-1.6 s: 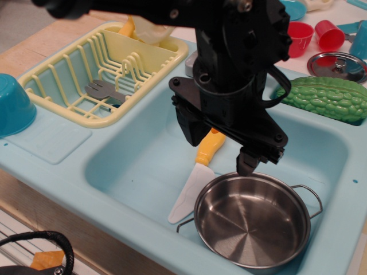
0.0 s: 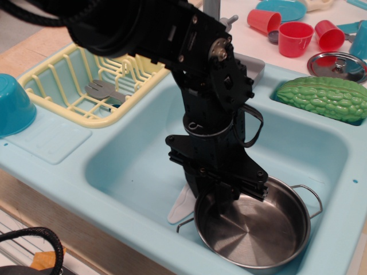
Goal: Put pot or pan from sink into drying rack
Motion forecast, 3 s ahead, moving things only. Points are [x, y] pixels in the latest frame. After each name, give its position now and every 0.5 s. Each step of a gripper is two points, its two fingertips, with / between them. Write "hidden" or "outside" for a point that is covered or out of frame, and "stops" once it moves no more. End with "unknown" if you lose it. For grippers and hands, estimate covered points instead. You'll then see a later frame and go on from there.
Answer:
stainless steel pot: [252, 221] [221, 181] [191, 141] [161, 101] [136, 91] [114, 89] [100, 88]
black robot gripper: [199, 200]/[220, 211] [169, 162]/[188, 171] [138, 124]/[155, 132] [108, 86]/[123, 92] [83, 66]/[99, 73] [58, 51]/[78, 58] [44, 42]/[65, 50]

